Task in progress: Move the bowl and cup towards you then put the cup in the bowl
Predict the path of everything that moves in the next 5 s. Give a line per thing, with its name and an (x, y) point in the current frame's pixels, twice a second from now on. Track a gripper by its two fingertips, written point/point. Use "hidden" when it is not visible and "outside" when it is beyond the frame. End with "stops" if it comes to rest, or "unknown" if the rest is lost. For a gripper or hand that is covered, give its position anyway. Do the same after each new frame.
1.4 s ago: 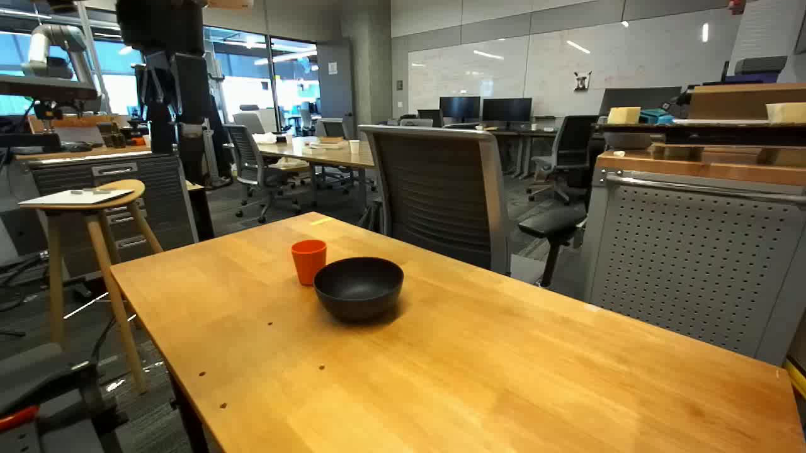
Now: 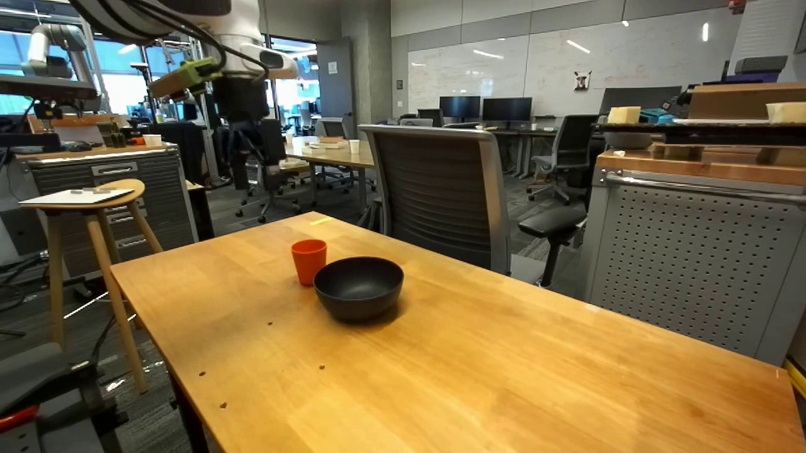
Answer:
black bowl: (359, 288) (358, 288) (358, 287) (353, 285) (334, 279) (333, 274) (329, 265) (322, 280) (315, 303) stops
orange cup: (309, 262) (311, 260) (314, 259) (314, 257) (305, 254) (302, 248) (296, 240) (288, 252) (281, 274) (280, 272) (282, 255)
gripper: (273, 190)/(244, 190) (323, 212)/(295, 216) (347, 245)/(322, 246) (333, 263)/(322, 261) (313, 261)/(311, 259) (315, 247)/(313, 245) (310, 216)/(308, 215) (299, 258)/(297, 258) (296, 275)/(291, 273) (296, 271)/(291, 269) (296, 255)/(294, 255)

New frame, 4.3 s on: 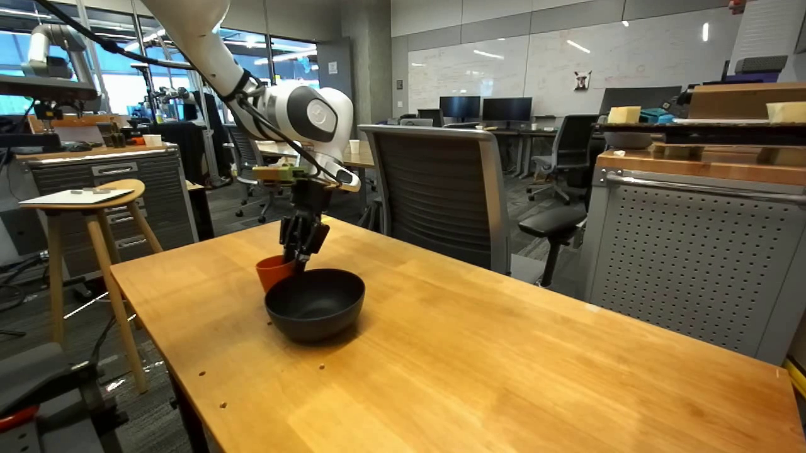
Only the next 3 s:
orange cup: (280, 279) (281, 263) (283, 246) (289, 253) (298, 276) (307, 287) (315, 297)
gripper: (299, 274)/(288, 271) (296, 263)/(295, 262) (295, 240)/(293, 240) (295, 220)/(294, 220) (304, 260)/(303, 259) (318, 273)/(313, 269) (325, 235)/(309, 230)

